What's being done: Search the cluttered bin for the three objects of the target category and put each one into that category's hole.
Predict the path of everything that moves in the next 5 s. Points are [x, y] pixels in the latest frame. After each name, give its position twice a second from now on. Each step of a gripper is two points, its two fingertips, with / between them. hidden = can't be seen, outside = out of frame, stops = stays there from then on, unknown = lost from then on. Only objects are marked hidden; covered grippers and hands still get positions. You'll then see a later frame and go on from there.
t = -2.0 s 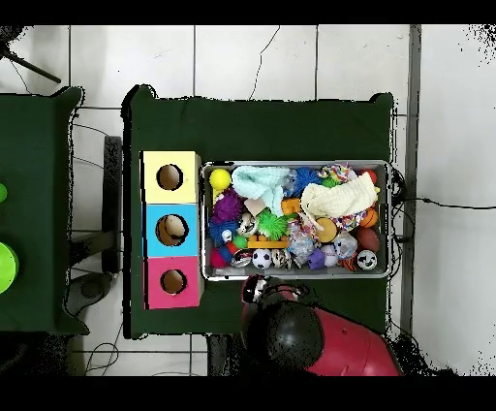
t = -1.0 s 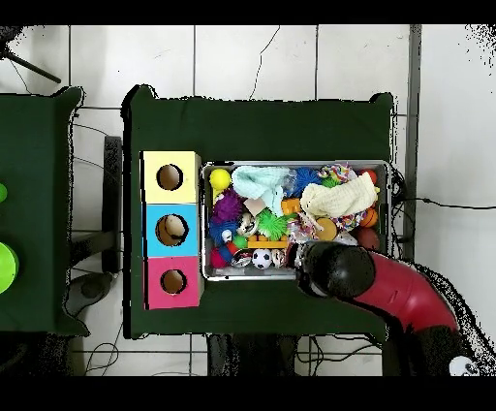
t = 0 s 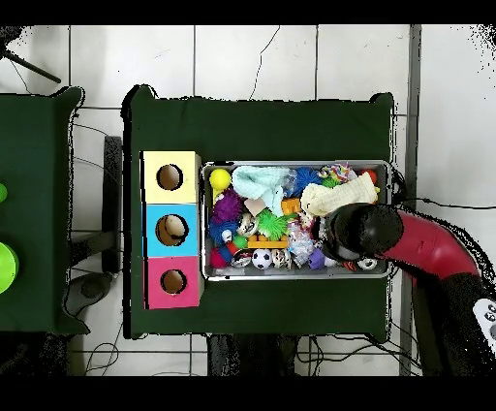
gripper: [318, 230]/[334, 232] [310, 234]/[324, 235] [312, 231]/[326, 231] [324, 224]/[338, 223] [314, 241]/[328, 240] [301, 266]/[315, 264] [291, 275]/[306, 273] [281, 273]/[295, 271] [283, 267]/[296, 265] [294, 256]/[308, 254] [295, 237]/[309, 234]

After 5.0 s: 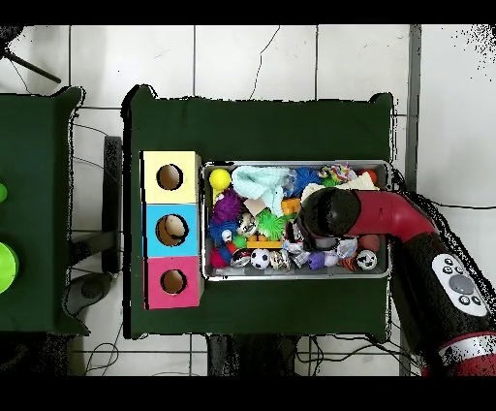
gripper: [295, 237]/[309, 234] [290, 239]/[304, 236] [291, 236]/[305, 234] [293, 227]/[307, 225] [298, 217]/[312, 214] [299, 226]/[313, 223] [303, 246]/[316, 243] [296, 254]/[310, 250] [286, 256]/[299, 252] [288, 253]/[301, 250] [295, 238]/[308, 234]

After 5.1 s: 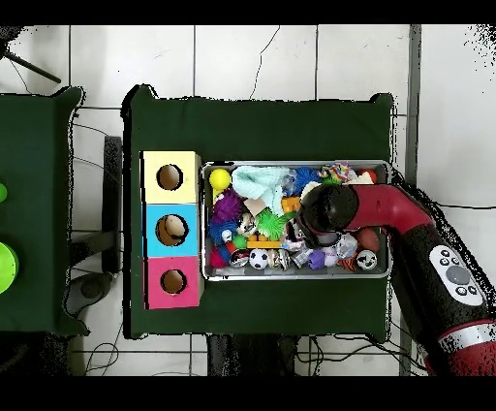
gripper: [295, 236]/[309, 232] [295, 230]/[309, 226] [289, 235]/[302, 231] [291, 234]/[304, 231] [291, 234]/[304, 230] [294, 231]/[301, 230] [294, 231]/[300, 229] [297, 241]/[303, 239] [294, 248]/[294, 248] [286, 257]/[286, 257] [284, 264]/[284, 264]

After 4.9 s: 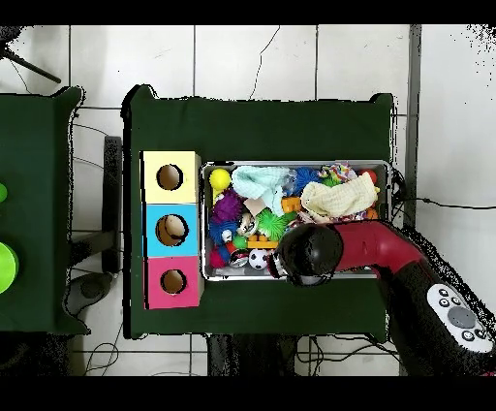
gripper: [285, 263]/[285, 263] [272, 268]/[284, 263] [274, 265]/[288, 259] [289, 256]/[304, 251] [304, 244]/[319, 241] [306, 246]/[321, 243] [300, 254]/[314, 252] [295, 255]/[309, 254] [291, 268]/[305, 271] stops

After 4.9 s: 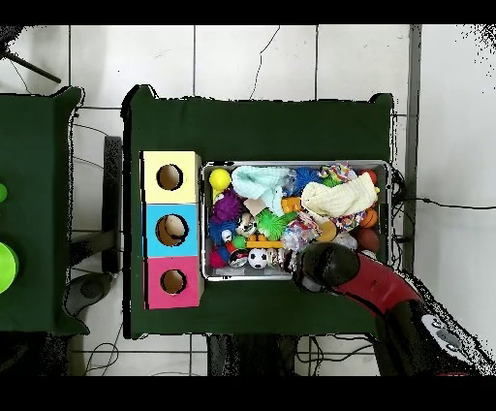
gripper: [290, 265]/[303, 270] [290, 264]/[303, 270] [291, 261]/[304, 267] [294, 251]/[307, 257] [290, 247]/[303, 252] [287, 238]/[300, 242] [286, 236]/[299, 240] [286, 235]/[299, 238] [289, 237]/[303, 240] [296, 241]/[311, 244] [297, 244]/[313, 247]

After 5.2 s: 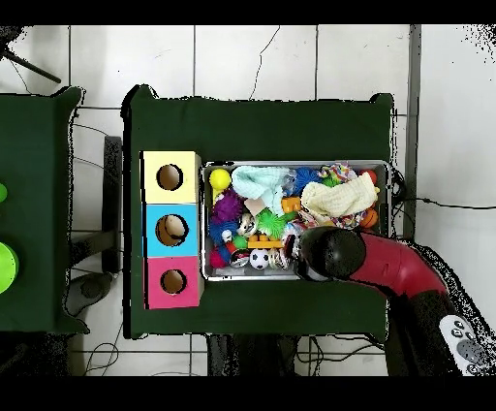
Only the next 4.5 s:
gripper: [296, 247]/[312, 250] [288, 254]/[303, 256] [272, 252]/[287, 253] [258, 241]/[274, 241] [264, 229]/[279, 229] [263, 214]/[278, 211] [251, 203]/[265, 195] [239, 189]/[252, 179] [249, 191]/[261, 181] [254, 199]/[266, 190]

